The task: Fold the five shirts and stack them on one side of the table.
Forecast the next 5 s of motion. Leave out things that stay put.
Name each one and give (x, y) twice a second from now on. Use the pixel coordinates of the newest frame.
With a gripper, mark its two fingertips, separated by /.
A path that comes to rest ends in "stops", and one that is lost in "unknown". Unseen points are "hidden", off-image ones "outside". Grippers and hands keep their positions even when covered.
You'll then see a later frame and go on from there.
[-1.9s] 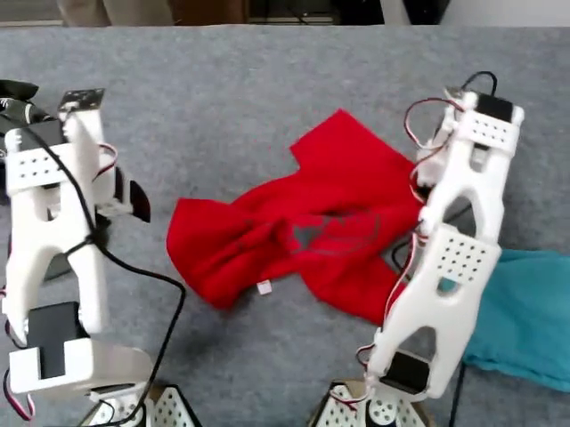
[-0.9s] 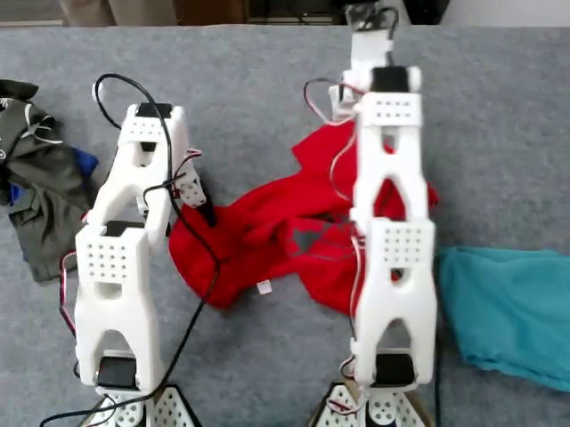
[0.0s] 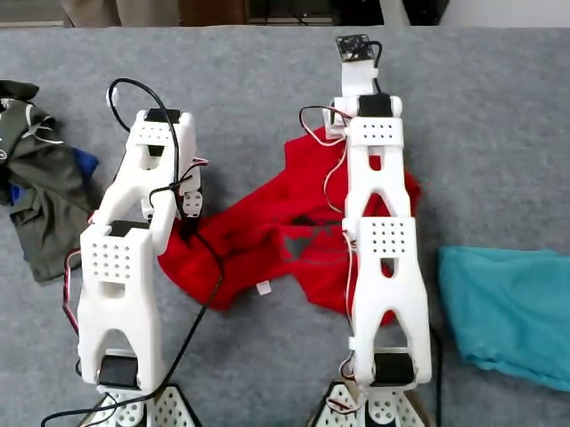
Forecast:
red T-shirt: (308, 228) (283, 212) (295, 213) (304, 216) (304, 218) stops
left gripper: (188, 240)/(181, 239) (185, 123)/(177, 125) (180, 173)/(171, 173) (183, 223)/(163, 222) (187, 222)/(145, 228) (187, 223)/(141, 232) (174, 234)/(145, 240) (191, 232)/(160, 238) (208, 253)/(163, 259) (190, 252)/(166, 256) (191, 263)/(168, 264)
right gripper: (351, 149)/(360, 149) (358, 123)/(367, 123) (367, 113)/(376, 113) (372, 107)/(381, 107) stops

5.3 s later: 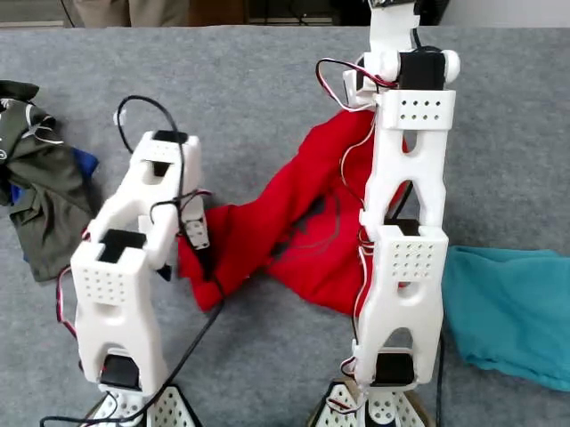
red T-shirt: (308, 222) (313, 224) (316, 224) (323, 215) (331, 205) (338, 199) (346, 206) stops
left gripper: (208, 280)/(168, 280) (239, 284)/(199, 278) (263, 241)/(223, 233) (276, 236)/(235, 228) (289, 231)/(248, 222) (308, 231)/(266, 221) (343, 248)/(301, 233) (349, 244)/(307, 228) (343, 259)/(304, 232) (334, 270)/(302, 242) (322, 260)/(301, 243)
right gripper: (372, 107)/(381, 107) (373, 107)/(382, 107) (387, 103)/(395, 103) (404, 82)/(413, 82) (421, 60)/(430, 61) (435, 43)/(444, 45) stops

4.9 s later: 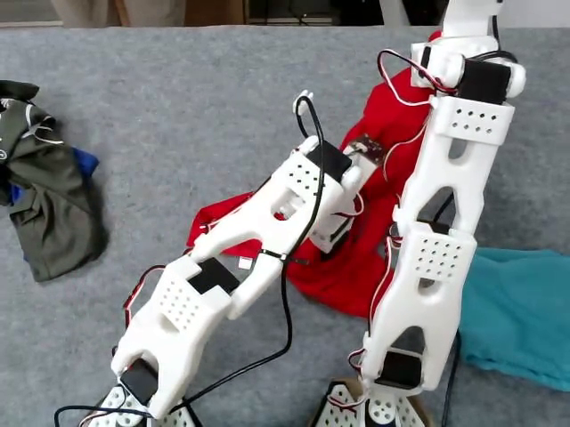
red T-shirt: (346, 206) (346, 206) (345, 206) (345, 206) (341, 194) (321, 166) (327, 155) (397, 185) (381, 191) (186, 236) (199, 252)
left gripper: (322, 260)/(301, 242) (318, 261)/(301, 246) (312, 255)/(300, 244) (306, 249)/(299, 243) (287, 178)/(280, 175) (232, 78)/(223, 76) (172, 44)/(163, 42) (156, 100)/(147, 97) (114, 125)/(105, 121) outside outside
right gripper: (438, 45)/(447, 47) (438, 45)/(447, 47) (438, 45)/(447, 47) (438, 45)/(447, 46) (452, 36)/(461, 38) (451, 17)/(461, 19) (443, 3)/(456, 3) (467, 2)/(488, 0) (396, 4)/(415, 0) (157, 160)/(179, 147) (212, 169)/(229, 160)

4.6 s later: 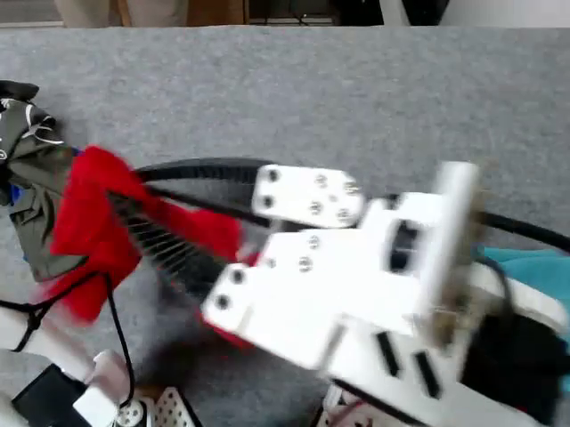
red T-shirt: (147, 245) (212, 254) (276, 262) (277, 262) (278, 262) (279, 261) (279, 260) (279, 249) (275, 197) (273, 151) (281, 129)
left gripper: outside outside (173, 191)/(151, 196) (222, 204)/(188, 211) (257, 214)/(214, 222) (247, 217)/(216, 221) (236, 219)/(219, 220) (224, 203)/(217, 202) (203, 117)/(195, 115) (169, 47)/(159, 46) (78, 41)/(64, 43)
right gripper: (109, 191)/(132, 176) (238, 163)/(254, 156) (367, 135)/(376, 135) (372, 144)/(381, 144) (376, 148)/(385, 148) (376, 148)/(385, 148) (376, 148)/(385, 148) (380, 134)/(390, 133) (404, 63)/(416, 62) (432, 6)/(448, 4) (479, 0)/(504, 0)

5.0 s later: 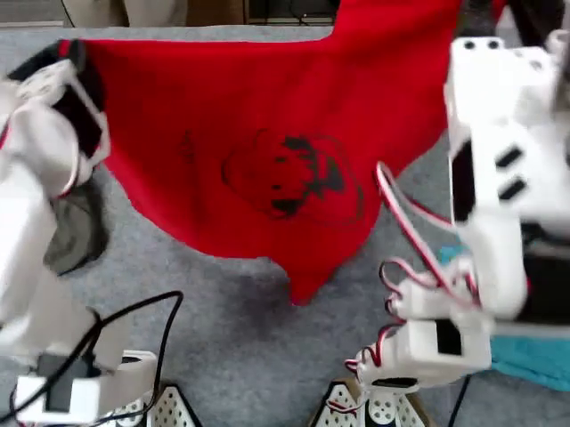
red T-shirt: (281, 129) (276, 145) (271, 158) (267, 155) (267, 159) (275, 188) (277, 212) (281, 223) (281, 226) stops
left gripper: (78, 41)/(64, 43) (60, 66)/(44, 67) (62, 84)/(47, 85) (133, 76)/(124, 76) (147, 84)/(139, 84) (157, 151)/(149, 152) (162, 194)/(154, 193) (179, 239)/(167, 236) (189, 250)/(162, 246) (200, 262)/(156, 256) (196, 241)/(164, 237)
right gripper: (479, 0)/(504, 0) (483, 0)/(508, 0) (465, 0)/(487, 0) (375, 3)/(387, 1) (365, 13)/(375, 11) (372, 52)/(380, 50) (377, 125)/(385, 122) (382, 180)/(391, 176) (385, 202)/(400, 196) (388, 223)/(410, 215) (370, 202)/(394, 195)

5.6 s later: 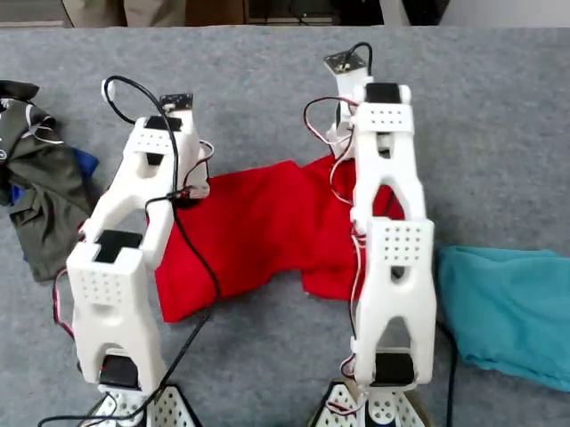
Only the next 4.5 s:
red T-shirt: (274, 230) (259, 221) (248, 213) stops
left gripper: (186, 207)/(178, 206) (158, 191)/(150, 191) (141, 175)/(129, 177) (158, 163)/(129, 168) (153, 179)/(125, 183) (108, 202)/(80, 210) (68, 227)/(43, 237) (62, 238)/(38, 247) stops
right gripper: (342, 164)/(367, 158) (343, 160)/(362, 156) (346, 154)/(362, 153) (352, 150)/(375, 148) (349, 173)/(369, 166) (315, 209)/(327, 192) (290, 234)/(297, 210) (296, 249)/(301, 219) (304, 250)/(308, 218) (292, 269)/(297, 240)

